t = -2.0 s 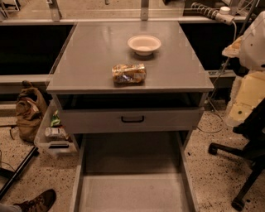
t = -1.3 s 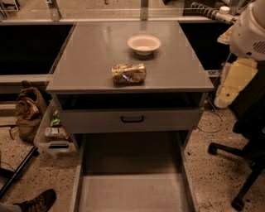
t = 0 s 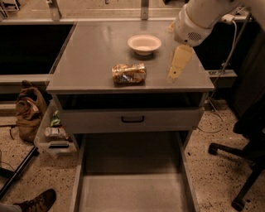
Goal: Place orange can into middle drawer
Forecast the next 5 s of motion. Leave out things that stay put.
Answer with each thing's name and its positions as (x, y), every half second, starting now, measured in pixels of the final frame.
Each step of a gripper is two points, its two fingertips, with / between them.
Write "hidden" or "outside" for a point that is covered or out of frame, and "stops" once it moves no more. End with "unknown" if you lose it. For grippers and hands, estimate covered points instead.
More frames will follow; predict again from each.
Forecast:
orange can: (129, 74) (129, 74) (129, 74) (129, 74) (129, 74) (130, 73) (130, 72) (132, 79) (128, 100) (126, 109) (124, 111)
robot gripper: (171, 81)/(168, 30) (155, 80)/(151, 35) (147, 82)/(143, 41) (144, 86)/(138, 47) (140, 89)/(134, 53) (138, 86)/(134, 60) (138, 81)/(135, 65) (142, 89)/(138, 72) (140, 111)/(136, 91) (136, 120)/(132, 100) (134, 121)/(131, 101)

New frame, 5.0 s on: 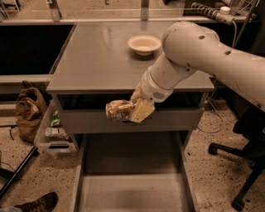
orange can: (124, 111) (119, 130) (118, 143) (119, 154) (121, 164) (124, 168) (127, 172) (126, 170) (126, 171) (127, 174) (128, 177)
robot gripper: (134, 121)/(131, 101) (127, 142)/(127, 122) (125, 156)/(127, 137) (127, 166)/(129, 147) (128, 177)/(130, 158) (130, 180)/(133, 162) (133, 183)/(135, 166) (130, 182)/(134, 165) (130, 183)/(133, 166) (131, 186)/(134, 169) (132, 189)/(135, 171)

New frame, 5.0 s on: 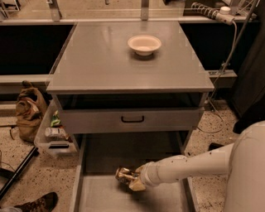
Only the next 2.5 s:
orange can: (128, 177) (127, 179) (129, 181) (130, 183) stops
robot gripper: (132, 189)/(135, 171) (131, 190)/(135, 173) (132, 192)/(136, 175) stops

